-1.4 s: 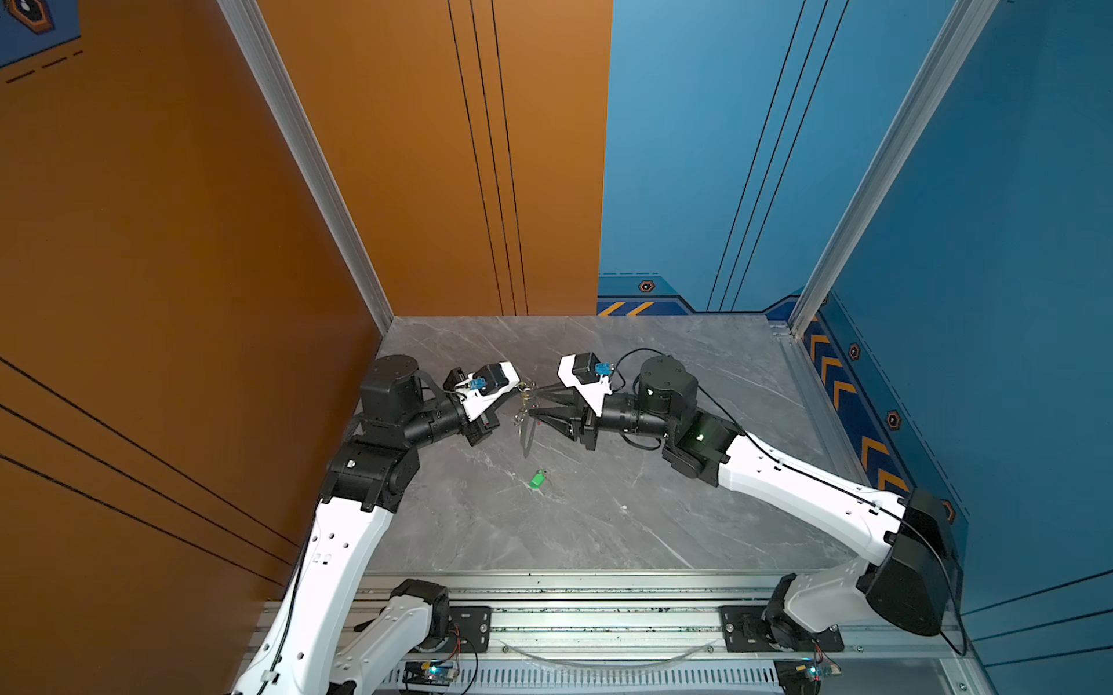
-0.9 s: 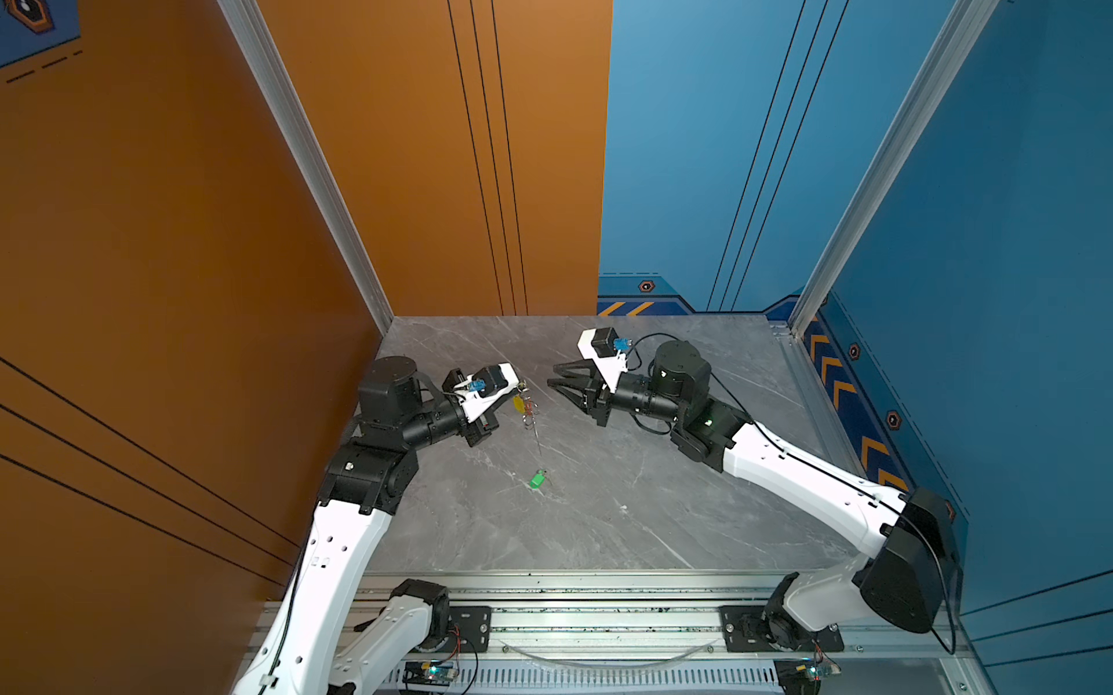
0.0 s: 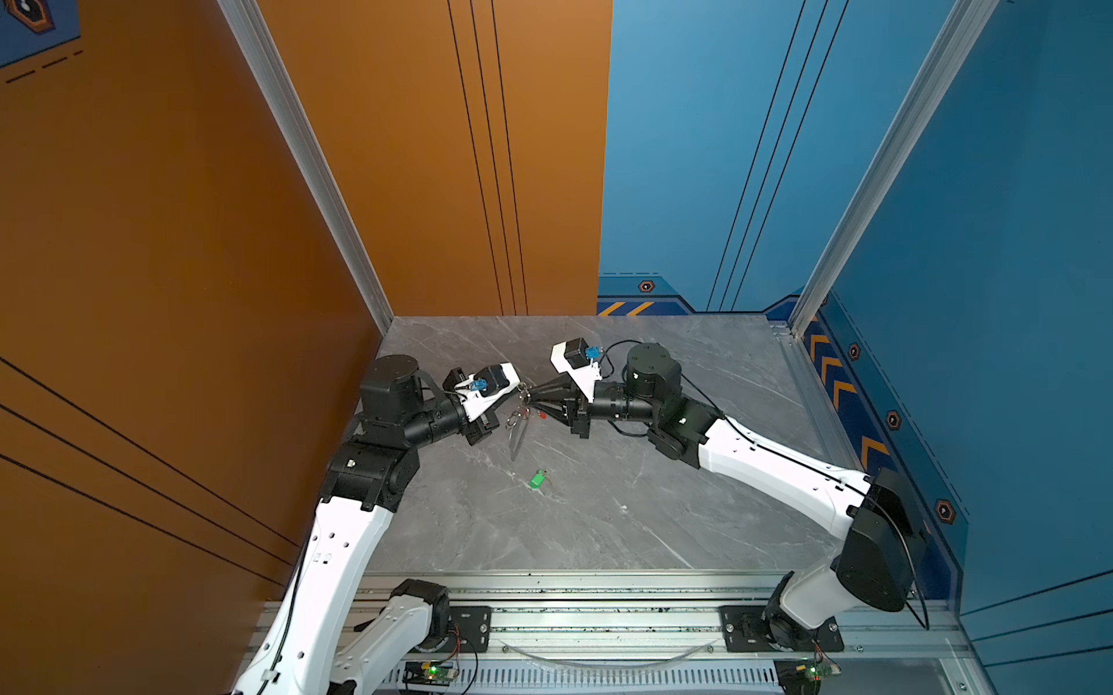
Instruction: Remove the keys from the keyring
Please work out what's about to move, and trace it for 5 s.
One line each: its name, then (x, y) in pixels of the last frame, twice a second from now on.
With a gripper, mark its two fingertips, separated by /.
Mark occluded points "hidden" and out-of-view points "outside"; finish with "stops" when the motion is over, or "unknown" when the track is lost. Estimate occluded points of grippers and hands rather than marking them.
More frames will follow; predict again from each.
metal keyring plate with rings: (518, 429) (518, 424) (517, 418) (513, 422) (513, 427) (517, 438) (523, 457) (528, 461) (531, 468) (534, 477) (534, 481)
red key tag: (541, 415) hidden hidden (548, 422) (543, 419) (541, 417) hidden hidden hidden hidden (550, 457)
robot's left gripper: (520, 385)/(521, 387) (519, 384)/(520, 386) (517, 387)/(518, 388) (518, 388)/(519, 390) (518, 390)/(518, 392) (518, 397)/(519, 399) (519, 415)/(519, 417) (520, 421)/(520, 423) (523, 426)/(523, 427) (526, 447)/(526, 449) (525, 442)/(525, 444)
robot's right gripper: (525, 401)/(526, 395) (526, 401)/(528, 394) (526, 412)/(529, 401) (527, 406)/(529, 401) (528, 403)/(529, 402) (527, 409)/(528, 408) (526, 424)/(526, 424) (526, 429)/(527, 429) (532, 432)/(532, 431) (536, 429)/(538, 425) (551, 435)/(557, 423)

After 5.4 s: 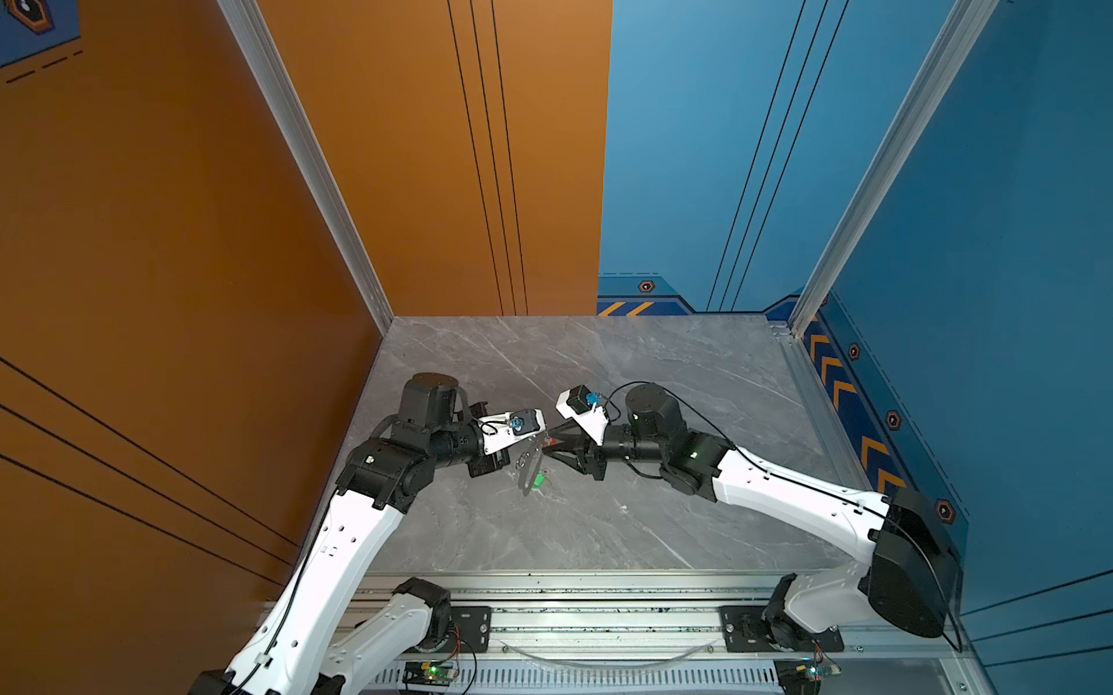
metal keyring plate with rings: (529, 467) (527, 459) (528, 457) (530, 456) (534, 460) (543, 470) (549, 478) (540, 488) (535, 491) (534, 481) (532, 471)
robot's left gripper: (524, 430)/(525, 432) (528, 424)/(529, 426) (528, 423)/(529, 425) (529, 423)/(530, 424) (533, 425)/(534, 427) (532, 443)/(532, 445) (540, 457)/(539, 458) (535, 457)/(535, 459) (530, 455)/(530, 457) (530, 451)/(531, 452) (532, 442)/(532, 444)
robot's right gripper: (544, 451)/(549, 435) (540, 440)/(542, 433) (541, 437)/(542, 432) (540, 433)/(541, 431) (545, 431)/(545, 430) (541, 452)/(541, 451) (543, 465)/(543, 464) (550, 459)/(553, 453) (556, 467)/(560, 455) (545, 459)/(548, 450) (542, 463)/(544, 456)

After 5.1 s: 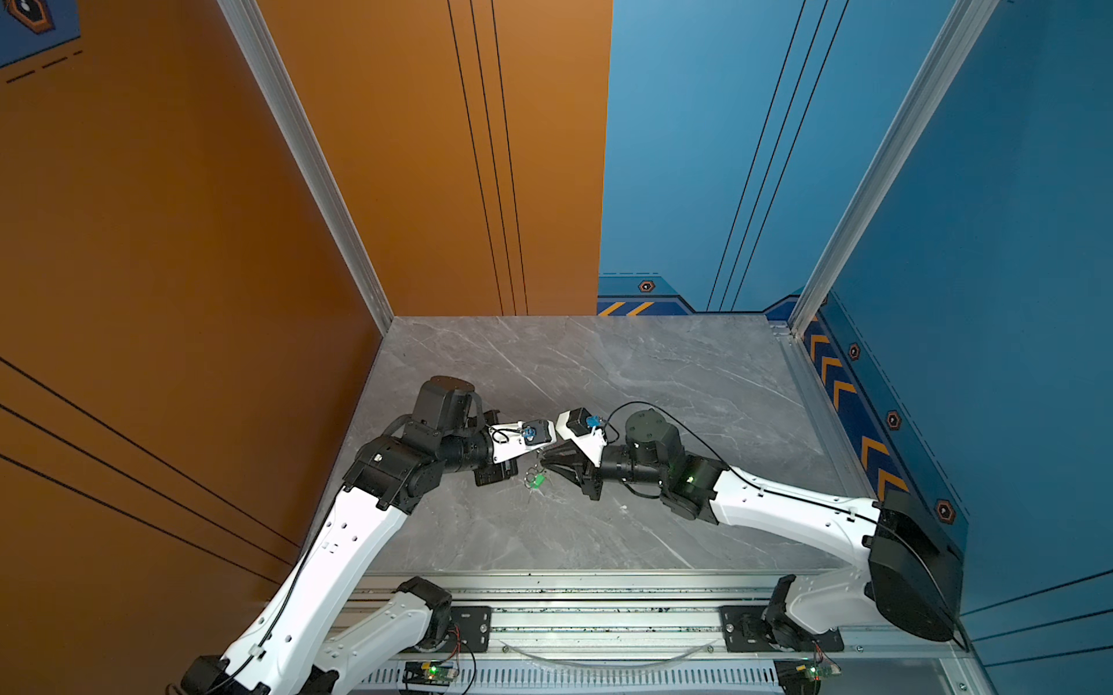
metal keyring plate with rings: (532, 469) (533, 470) (535, 472) (535, 474) (530, 483) (541, 493) (545, 491) (543, 490) hidden hidden hidden
robot's left gripper: (533, 442)/(533, 444) (533, 440)/(533, 442) (532, 439)/(533, 441) (531, 439)/(531, 440) (531, 450)/(531, 452) (530, 462)/(530, 463) stops
robot's right gripper: (542, 463)/(544, 456) (541, 460)/(543, 454) (539, 454)/(541, 449) (541, 449)/(542, 448) (542, 459)/(542, 458) (540, 470)/(540, 470) (536, 481)/(536, 480) (536, 478)/(536, 477) (533, 473)/(533, 473) stops

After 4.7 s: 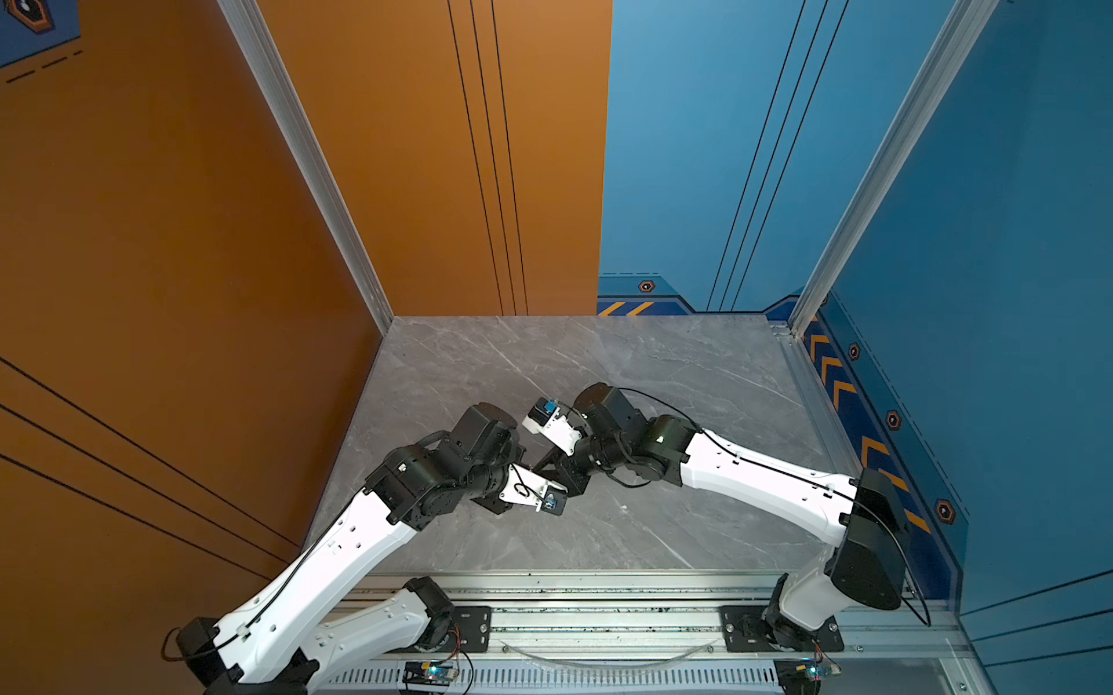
metal keyring plate with rings: hidden hidden (550, 487) (542, 483) (536, 479) (535, 478) (532, 474) (529, 465) (528, 457) (524, 451) (525, 448)
robot's left gripper: (527, 469)/(526, 471) (521, 462)/(520, 463) (520, 460)/(519, 462) (524, 457)/(523, 458) (525, 452)/(525, 454) (526, 448)/(526, 450) (528, 434)/(528, 436) (525, 428)/(525, 430) (524, 429)/(524, 430) (525, 416)/(526, 418) (524, 415)/(525, 416)
robot's right gripper: (535, 473)/(535, 472) (541, 465)/(541, 465) (545, 463)/(545, 463) (544, 467)/(545, 467) (541, 464)/(542, 463) (541, 455)/(541, 454) (544, 448)/(545, 447) (543, 450)/(544, 449) (544, 448)/(544, 448) (535, 458)/(545, 441) (533, 433)/(544, 418)

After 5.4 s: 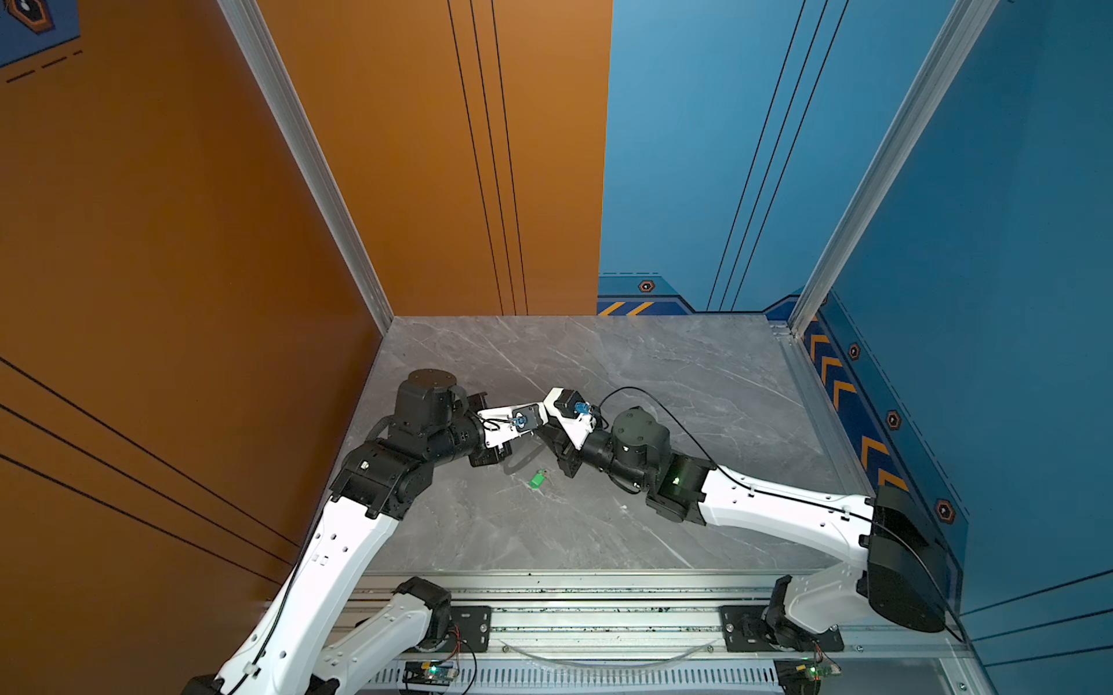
metal keyring plate with rings: (523, 450) (523, 447) (520, 441) (518, 440) (517, 440) (517, 433) (513, 434) (517, 434) (520, 428) (550, 434) (595, 446)
robot's left gripper: (523, 414)/(524, 416) (523, 411)/(523, 413) (513, 407)/(513, 409) (517, 405)/(518, 406) (516, 403)/(516, 404) (515, 403)/(516, 404) (515, 403)/(516, 405) (507, 401)/(508, 402) (504, 411)/(505, 412) (515, 436)/(516, 437) (531, 461)/(532, 462)
robot's right gripper: (529, 424)/(536, 415) (532, 419)/(533, 418) (532, 416)/(533, 415) (533, 411)/(534, 410) (534, 422)/(542, 409) (523, 416)/(529, 405) (522, 409)/(522, 408) (523, 405)/(523, 404) (524, 396)/(524, 395) (573, 404)/(573, 403) (613, 428)/(614, 428)

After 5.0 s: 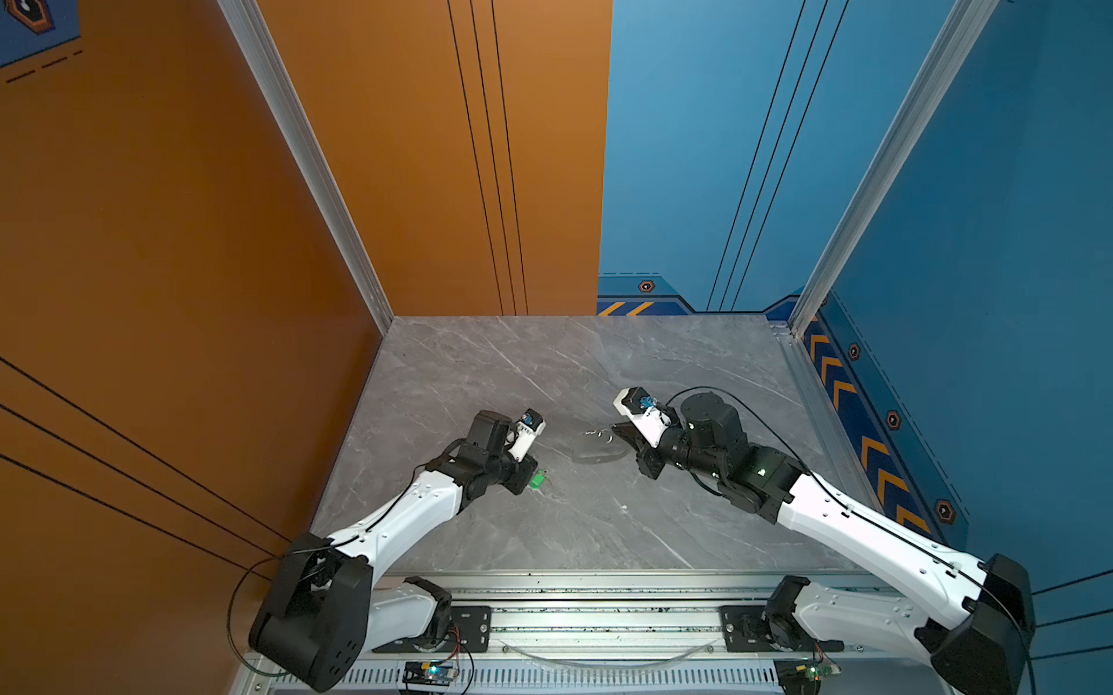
metal keyring plate with rings: (598, 447) (598, 448) (607, 463) (609, 481) (599, 472) (601, 470) stops
robot's left gripper: (531, 461)/(532, 462) (530, 470)/(531, 471) (515, 468)/(528, 473) (500, 449)/(528, 454) (489, 441)/(525, 444) (480, 435)/(518, 437) (427, 441)/(468, 438) (428, 422)/(468, 420) (442, 423)/(482, 422) stops
robot's right gripper: (614, 429)/(614, 429) (616, 436)/(616, 435) (619, 448)/(619, 448) (616, 462)/(616, 462) (593, 453)/(593, 452) (593, 453)/(598, 439) (647, 422)/(677, 402) (693, 417)/(734, 410) (696, 423)/(739, 418) (687, 423)/(729, 415) (705, 418)/(747, 414)

